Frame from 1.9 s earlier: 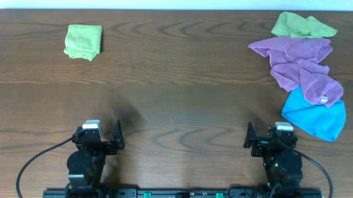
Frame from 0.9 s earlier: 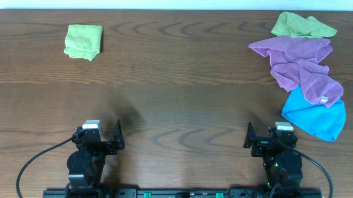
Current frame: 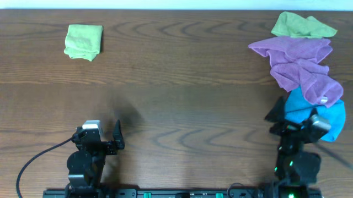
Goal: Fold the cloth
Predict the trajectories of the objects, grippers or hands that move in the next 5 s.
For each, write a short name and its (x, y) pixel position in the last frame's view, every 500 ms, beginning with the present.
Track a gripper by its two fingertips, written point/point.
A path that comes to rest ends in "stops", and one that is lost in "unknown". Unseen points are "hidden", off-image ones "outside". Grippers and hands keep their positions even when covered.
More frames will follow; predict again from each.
purple cloth with white tag: (307, 82) (307, 82) (306, 82) (279, 79) (233, 73) (188, 67) (168, 70) (168, 70) (168, 70) (170, 74) (172, 77)
robot's right gripper: (281, 96)/(312, 107) (310, 70)/(334, 88) (297, 75)/(316, 91) (306, 73)/(306, 73) (274, 18)/(274, 18) (229, 5)/(231, 5) (223, 44)/(243, 43) (193, 74)/(193, 74) (186, 84)/(186, 84) (189, 93)/(189, 93) (209, 108)/(209, 108)

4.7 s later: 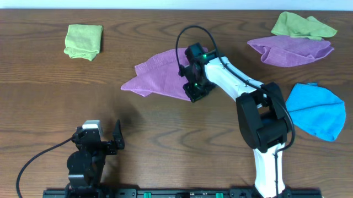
purple cloth with white tag: (170, 75) (172, 78) (174, 81) (174, 81) (177, 92) (177, 90) (176, 85) stops
robot's right gripper: (194, 100)/(194, 100) (222, 110)/(222, 110) (206, 91)/(206, 91) (201, 100)/(201, 100) (211, 122)/(211, 122) (208, 104)/(208, 104) (208, 82)/(208, 82) (197, 77)/(206, 74) (198, 76)/(207, 72) (199, 79)/(203, 77) (196, 77)/(204, 72)

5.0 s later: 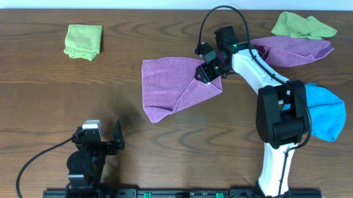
purple cloth with white tag: (176, 85) (176, 86) (176, 86) (176, 91) (181, 92) (181, 92) (181, 92) (178, 96) (172, 98) stops
robot's right gripper: (196, 77)/(204, 72) (200, 81)/(200, 81) (200, 83)/(200, 83) (204, 105)/(205, 105) (203, 105)/(205, 104) (207, 88)/(207, 88) (209, 73)/(209, 73) (204, 89)/(204, 89) (198, 92)/(198, 92) (209, 59)/(217, 60) (205, 82)/(211, 86)

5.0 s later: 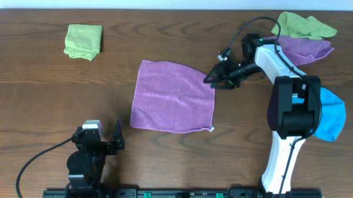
robot's left gripper: (91, 122)/(118, 122) (91, 122)/(118, 122) (91, 122)/(118, 122) (91, 122)/(118, 122) (91, 122)/(118, 122) (91, 122)/(118, 122) (91, 122)/(118, 121) (91, 122)/(118, 122) (118, 127)/(136, 125) (120, 115)/(136, 114) (129, 101)/(147, 92)
robot's right gripper: (205, 81)/(211, 86) (217, 80)/(224, 87) (209, 81)/(215, 88) (204, 70)/(210, 77) (203, 44)/(208, 45) (229, 39)/(236, 42) (227, 64)/(236, 63) (240, 120)/(264, 114) (236, 126)/(265, 118) (225, 95)/(251, 89) (237, 89)/(261, 88)

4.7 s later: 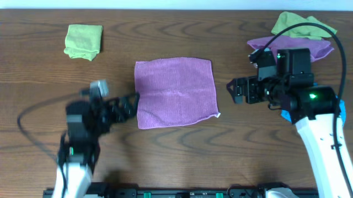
robot's left gripper: (120, 96)/(139, 91) (136, 115)/(152, 104) (137, 112)/(153, 103) (134, 121)/(153, 113) (136, 126)/(155, 121) (138, 125)/(156, 119) (145, 129)/(149, 127) (143, 129)/(148, 126) (146, 124)/(150, 123) (149, 123)/(149, 123) (145, 109)/(146, 109)
robot's right gripper: (228, 87)/(255, 82) (236, 88)/(260, 88) (236, 84)/(260, 83) (235, 79)/(258, 77) (235, 79)/(258, 77) (236, 79)/(257, 77) (237, 79)/(256, 77) (237, 79)/(256, 78) (237, 81)/(256, 79) (236, 84)/(253, 83) (221, 112)/(234, 114)

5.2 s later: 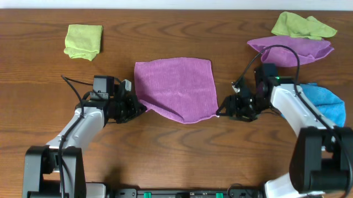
purple cloth with white tag: (176, 89) (176, 89) (176, 90) (176, 91) (173, 97) (170, 96) (169, 92) stops
robot's left gripper: (145, 109)/(146, 109) (145, 109)/(146, 109) (145, 109)/(146, 109) (145, 110)/(146, 110) (137, 117)/(137, 117) (130, 103)/(130, 103) (129, 94)/(130, 93) (131, 75)/(131, 75) (130, 93)/(131, 93) (127, 86)/(127, 86) (129, 85)/(130, 85)
robot's right gripper: (217, 113)/(228, 117) (211, 110)/(219, 115) (212, 113)/(219, 117) (214, 116)/(214, 116) (214, 121)/(214, 121) (211, 96)/(211, 96) (207, 82)/(207, 82) (203, 72)/(203, 72) (201, 88)/(201, 88) (202, 85)/(202, 85) (204, 79)/(204, 79)

